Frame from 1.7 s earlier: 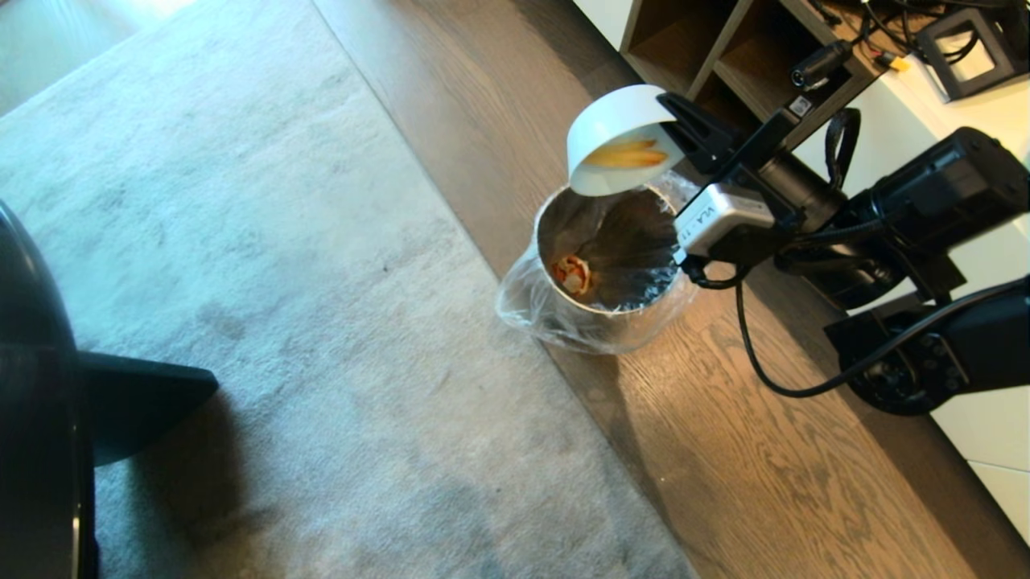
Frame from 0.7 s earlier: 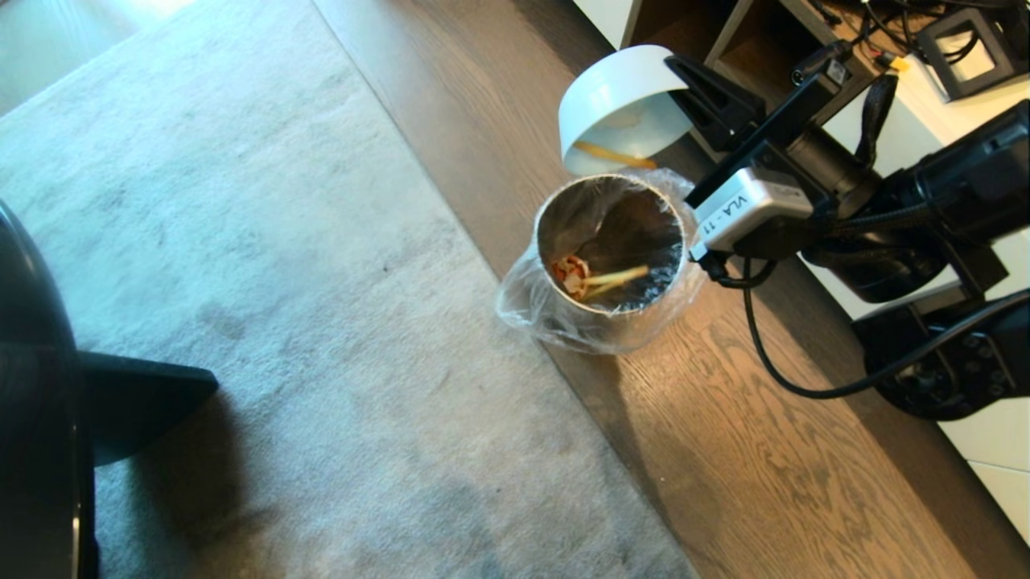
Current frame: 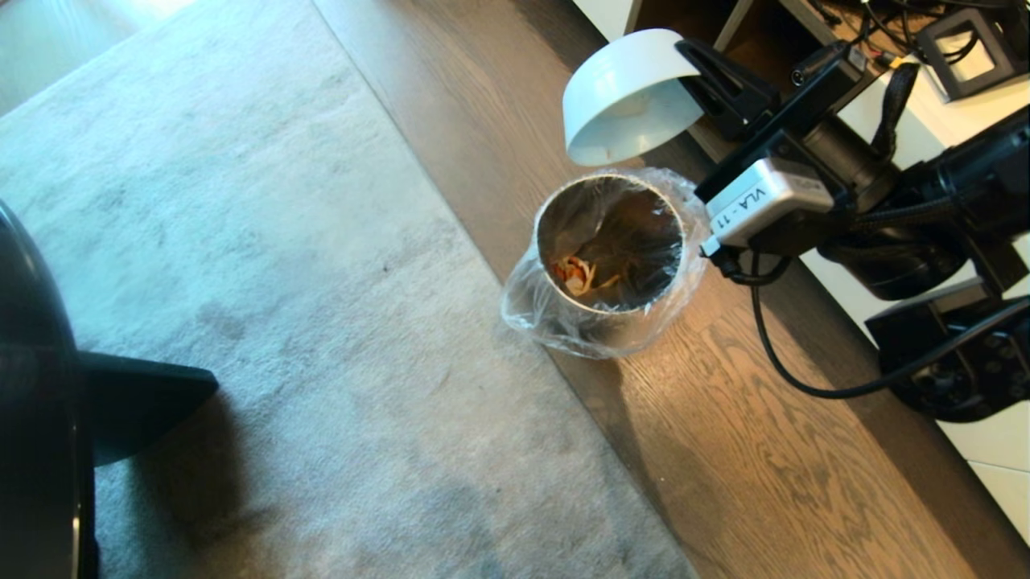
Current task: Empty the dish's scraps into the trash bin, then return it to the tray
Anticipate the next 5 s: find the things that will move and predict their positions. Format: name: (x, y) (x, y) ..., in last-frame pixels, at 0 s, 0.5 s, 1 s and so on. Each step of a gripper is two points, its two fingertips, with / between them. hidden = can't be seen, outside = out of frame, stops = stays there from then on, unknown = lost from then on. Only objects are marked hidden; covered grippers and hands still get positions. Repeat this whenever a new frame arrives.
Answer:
light blue bowl: (633, 97) (643, 73) (654, 50) (648, 67) (659, 99) (717, 135) (761, 189) (832, 249) (941, 316) (995, 376) (1003, 479)
robot's right gripper: (675, 50)/(677, 46) (696, 4)/outside outside outside (703, 38)/(706, 34) (765, 88)/(768, 84) (777, 146)/(780, 143) (874, 192)/(877, 190) (998, 257)/(1002, 254) outside outside

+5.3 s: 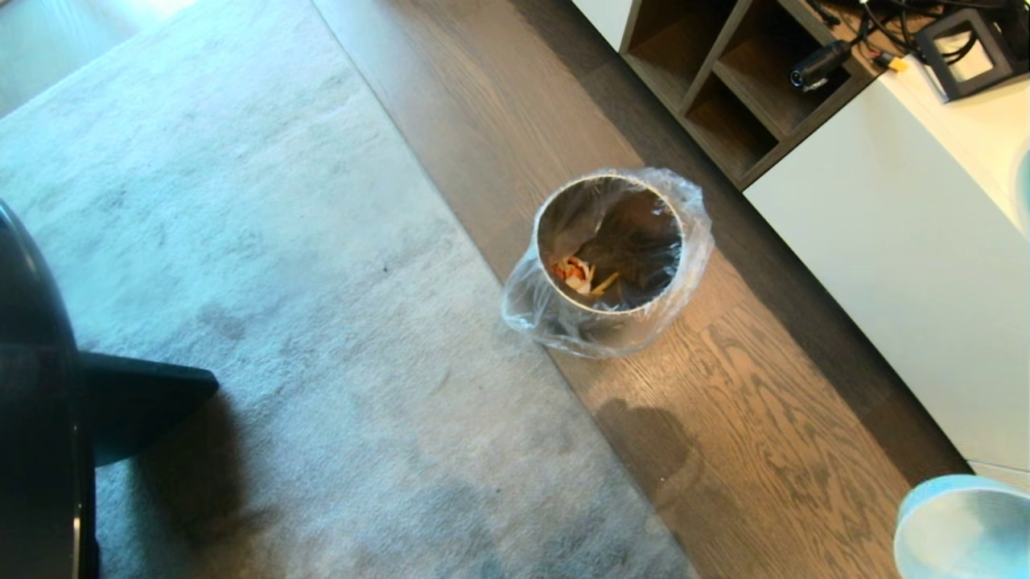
light blue bowl: (988, 552) (966, 567) (963, 572) (969, 571) stops
yellow-orange food scraps: (594, 281) (594, 281) (594, 281) (594, 281) (594, 281) (590, 296) (587, 310) (583, 326) (579, 347) (573, 369) hidden

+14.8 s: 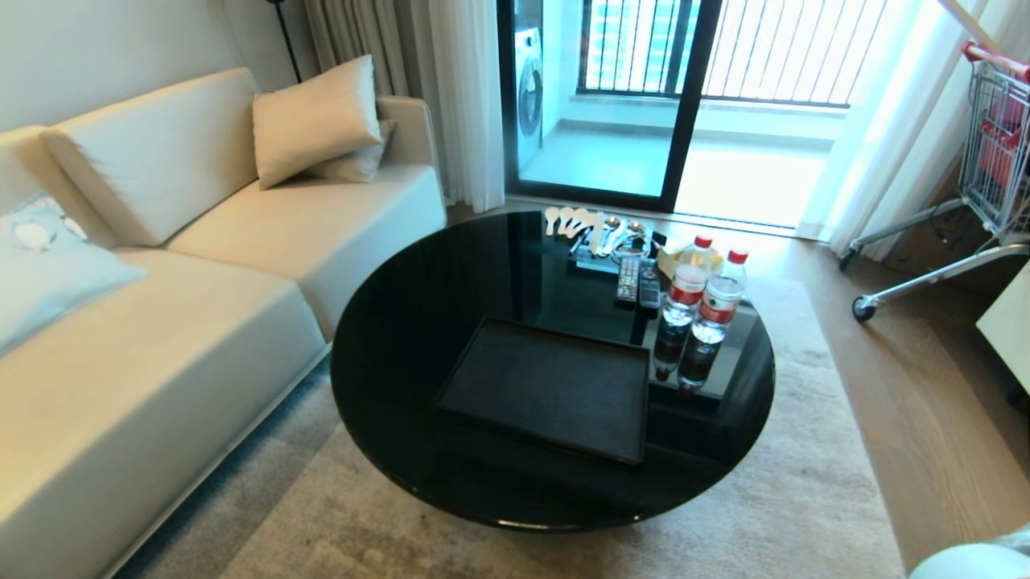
light blue bowl: (977, 569) (977, 569) (977, 569) (977, 569) (1006, 543) (921, 374) (698, 298) (625, 335) (585, 381) (600, 383) (610, 381)
robot's right gripper: outside outside outside outside outside (966, 333)/(968, 332) (730, 275)/(732, 275) (614, 346)/(615, 346) (620, 385)/(621, 385) (633, 387)/(634, 387) (641, 389)/(642, 389)

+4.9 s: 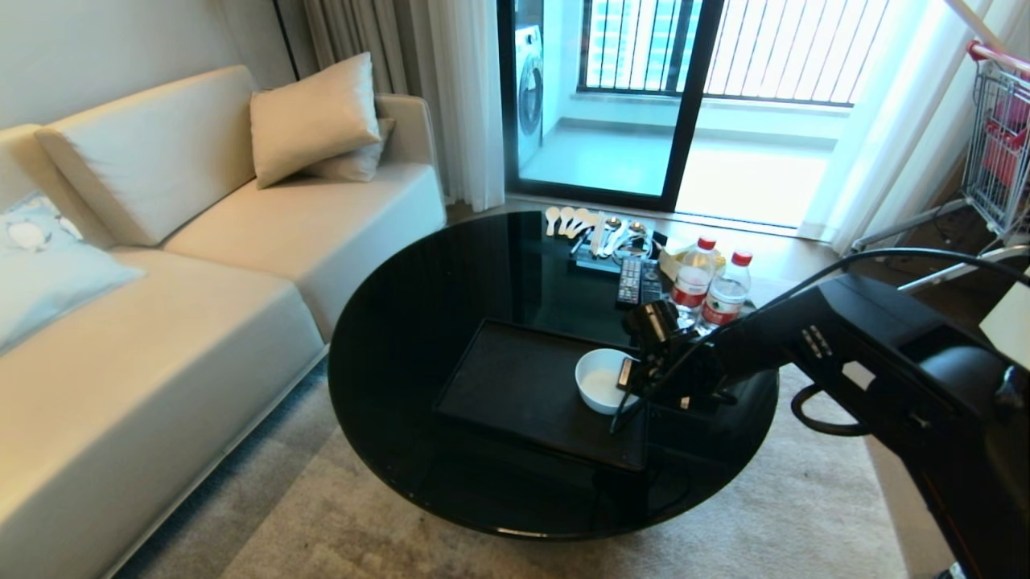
robot's right gripper: (641, 389)/(642, 390) (637, 385)/(647, 389) (626, 360)/(666, 373) (649, 294)/(710, 303) (822, 270)/(828, 270) outside outside outside outside stops

